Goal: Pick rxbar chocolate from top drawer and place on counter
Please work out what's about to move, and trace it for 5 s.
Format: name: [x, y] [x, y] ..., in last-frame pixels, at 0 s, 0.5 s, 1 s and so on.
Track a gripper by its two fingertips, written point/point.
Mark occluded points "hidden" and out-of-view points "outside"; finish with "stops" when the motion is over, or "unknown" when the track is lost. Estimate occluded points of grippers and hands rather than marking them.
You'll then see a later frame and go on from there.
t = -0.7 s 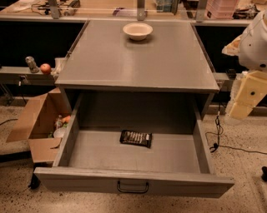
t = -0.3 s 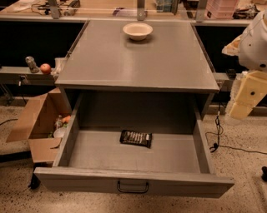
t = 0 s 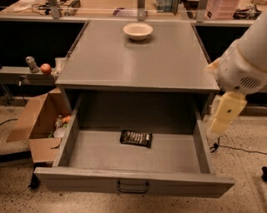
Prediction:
black rxbar chocolate bar: [136, 139] [136, 139] [136, 139] [136, 139] [136, 139] [136, 139] [136, 139] [136, 139] [136, 139] [136, 139] [140, 133]
robot gripper with yellow fingers: [211, 136]/[204, 70] [183, 155]/[177, 95] [170, 160]/[167, 105] [165, 159]/[164, 107] [159, 156]/[159, 109] [149, 155]/[151, 113] [143, 157]/[145, 116] [139, 159]/[141, 119] [137, 156]/[139, 122] [136, 151]/[137, 125] [139, 142]/[140, 123]

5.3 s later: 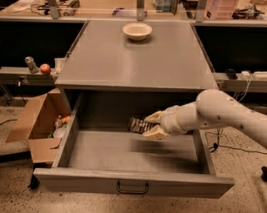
black rxbar chocolate bar: [144, 128] [159, 121] [162, 108] [160, 93] [159, 77] [150, 62] [144, 57] [142, 57] [141, 57] [141, 62] [141, 67]
robot gripper with yellow fingers: [143, 135]/[144, 120] [157, 129]/[159, 112] [160, 117]/[163, 99] [158, 102]/[161, 84] [156, 86]/[159, 68] [146, 68]/[150, 53] [139, 61]/[145, 50] [137, 60]/[144, 50] [136, 60]/[143, 50] [133, 63]/[146, 46] [131, 67]/[150, 41]

